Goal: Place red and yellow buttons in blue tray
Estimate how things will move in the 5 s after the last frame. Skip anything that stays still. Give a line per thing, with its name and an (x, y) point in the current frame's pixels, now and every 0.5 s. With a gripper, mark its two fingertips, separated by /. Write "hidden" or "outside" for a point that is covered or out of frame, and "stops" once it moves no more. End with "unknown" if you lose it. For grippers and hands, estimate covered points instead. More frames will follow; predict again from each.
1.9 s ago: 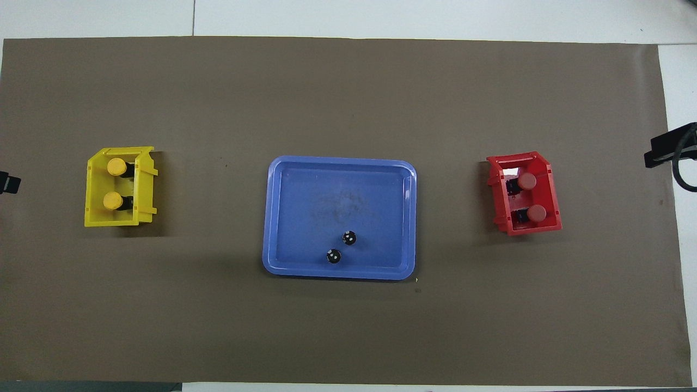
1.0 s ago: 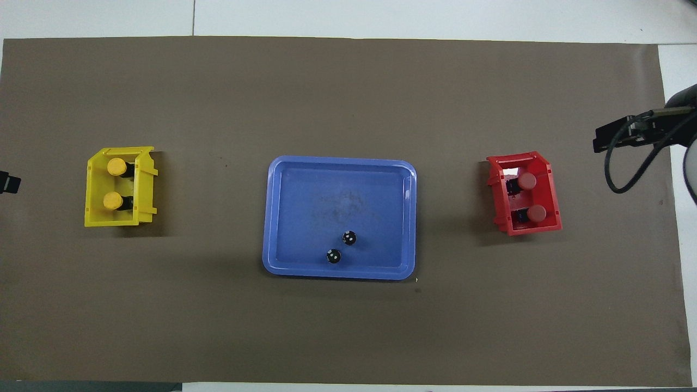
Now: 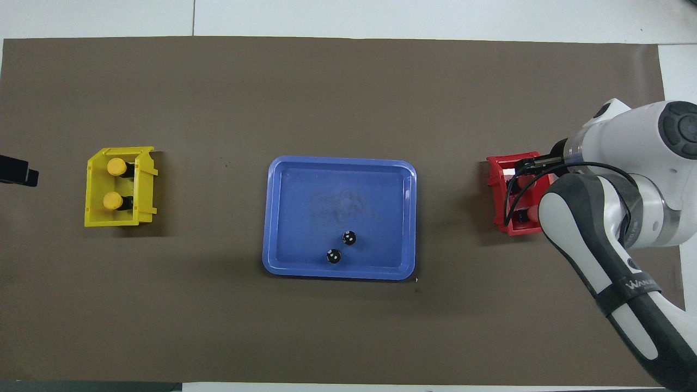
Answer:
red button: (524, 182) hidden hidden hidden hidden hidden hidden hidden (350, 194) stops
robot's left gripper: (29, 178)/outside (6, 174)/outside (8, 170)/outside (12, 177)/outside (5, 184)/outside (28, 183)/outside (96, 175)/(57, 175) (113, 162)/(82, 163) (119, 158)/(89, 159) (125, 159)/(96, 159) (128, 165)/(102, 165)
robot's right gripper: (549, 166)/(520, 170) (543, 172)/(515, 175) (540, 177)/(514, 180) (536, 178)/(519, 180) (540, 145)/(519, 148) (385, 173)/(366, 173) (358, 188)/(340, 188) (366, 191)/(339, 190) (453, 157)/(417, 158) (572, 179)/(541, 183) (553, 207)/(526, 211)

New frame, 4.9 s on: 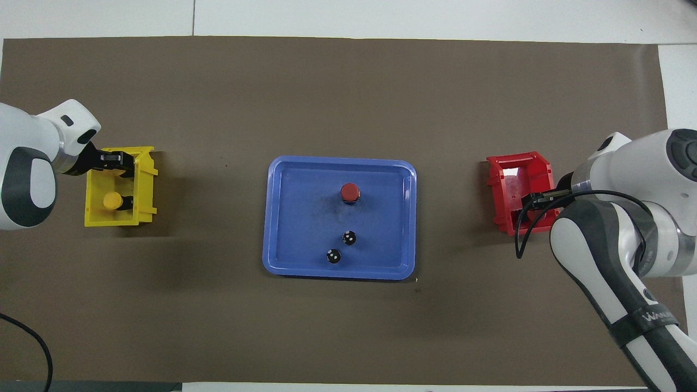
red button: (533, 213) (533, 213) (533, 213) (533, 213) (533, 213) hidden hidden hidden hidden (389, 198) (389, 198)
yellow button: (120, 168) (118, 159) (150, 147) (294, 195) (313, 198) stops
robot's left gripper: (128, 164)/(100, 164) (117, 158)/(99, 158) (167, 137)/(144, 138) (296, 192)/(277, 194) (315, 194)/(297, 196) (323, 192)/(295, 195) (250, 184)/(205, 187) (150, 182)/(105, 184) (121, 196)/(90, 197) stops
robot's right gripper: (554, 203)/(527, 206) (550, 206)/(524, 210) (547, 206)/(522, 210) (544, 210)/(522, 214) (549, 205)/(532, 208) (507, 174)/(487, 176) (421, 175)/(402, 175) (396, 189)/(378, 189) (400, 197)/(376, 197) (479, 169)/(433, 161) (613, 167)/(558, 160)

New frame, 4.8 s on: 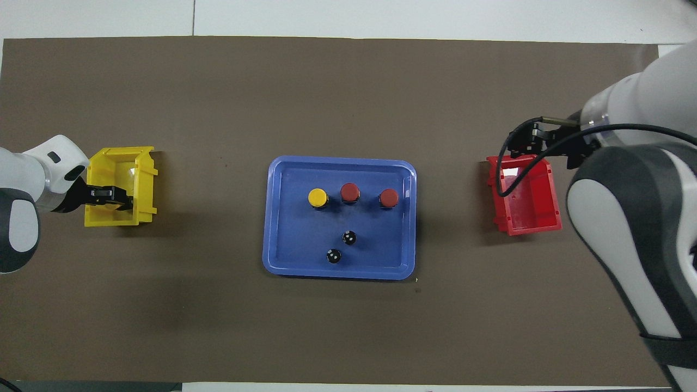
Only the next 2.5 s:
yellow button: (117, 201) (136, 190) (155, 178) (231, 180) (284, 193) (284, 195)
robot's left gripper: (122, 198)/(93, 199) (125, 202)/(101, 202) (90, 172)/(69, 172) (243, 174)/(223, 177) (286, 187)/(269, 189) (291, 190)/(260, 192)
robot's right gripper: (567, 162)/(515, 152) (691, 174)/(632, 169) (693, 171)/(632, 167) outside/(641, 167) outside/(638, 169) (695, 175)/(635, 171)

